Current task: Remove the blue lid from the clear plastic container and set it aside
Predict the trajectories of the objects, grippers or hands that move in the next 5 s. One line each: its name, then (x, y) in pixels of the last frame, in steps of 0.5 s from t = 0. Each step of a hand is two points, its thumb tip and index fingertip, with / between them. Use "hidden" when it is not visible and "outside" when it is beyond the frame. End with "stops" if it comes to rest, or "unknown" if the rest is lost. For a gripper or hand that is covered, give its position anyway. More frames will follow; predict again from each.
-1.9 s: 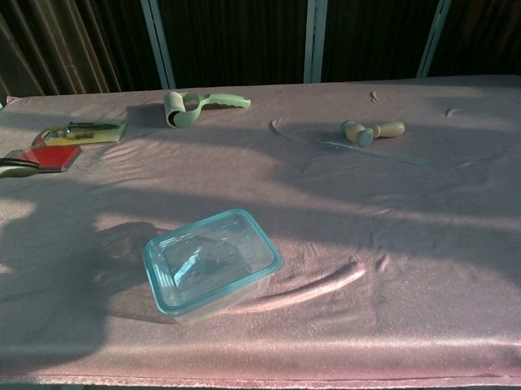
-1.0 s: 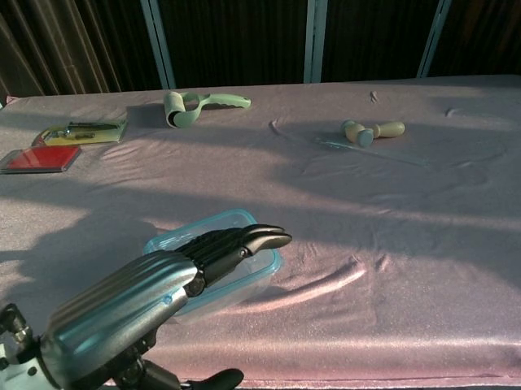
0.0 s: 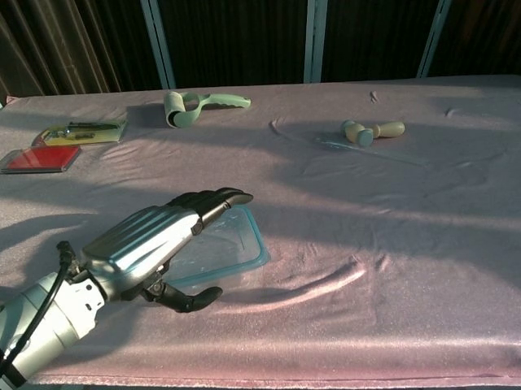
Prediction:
blue plastic lid: (203, 249) (199, 245) (192, 232) (189, 223) (190, 220) (190, 217) (206, 234) (233, 249) (241, 255) (244, 259) (247, 261)
clear plastic container: (204, 259) (200, 256) (194, 245) (190, 238) (190, 236) (191, 233) (208, 250) (233, 263) (241, 269) (244, 273) (247, 275)
left robot hand: (221, 290)/(252, 197) (203, 288)/(236, 203) (192, 271)/(228, 191) (182, 269)/(216, 195) (182, 267)/(214, 195) (186, 261)/(213, 186) (200, 284)/(228, 198) (226, 303)/(250, 211) (235, 310)/(257, 215) (237, 314)/(258, 217) (240, 316)/(261, 219)
right robot hand: outside outside outside outside outside outside (519, 260)/(463, 161) (414, 260)/(369, 210) (344, 270)/(314, 241) (313, 277)/(294, 258) (306, 283)/(290, 265)

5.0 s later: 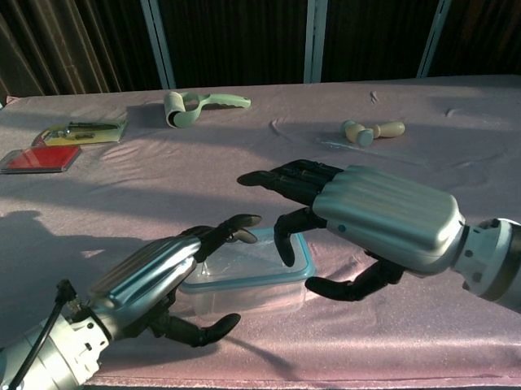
blue plastic lid: (247, 261) (246, 261) (245, 259) (244, 259) (244, 259) (243, 258) (242, 256) (243, 248) (251, 226) (287, 175) (337, 135)
clear plastic container: (247, 275) (246, 275) (245, 273) (244, 273) (244, 274) (244, 275) (243, 275) (244, 272) (248, 261) (265, 239) (239, 233)
left robot hand: (240, 316)/(261, 219) (239, 316)/(260, 219) (239, 316)/(260, 220) (238, 318)/(260, 222) (238, 319)/(260, 224) (237, 320)/(260, 224) (237, 320)/(259, 224) (236, 313)/(256, 217) (234, 292)/(250, 194) (192, 254)/(207, 166) (168, 239)/(182, 156)
right robot hand: (306, 283)/(290, 265) (300, 282)/(287, 265) (300, 279)/(288, 261) (302, 277)/(292, 260) (301, 270)/(293, 253) (290, 265)/(284, 250) (276, 260)/(277, 251) (274, 256)/(280, 245) (286, 243)/(296, 232) (321, 195)/(331, 184) (365, 151)/(375, 141)

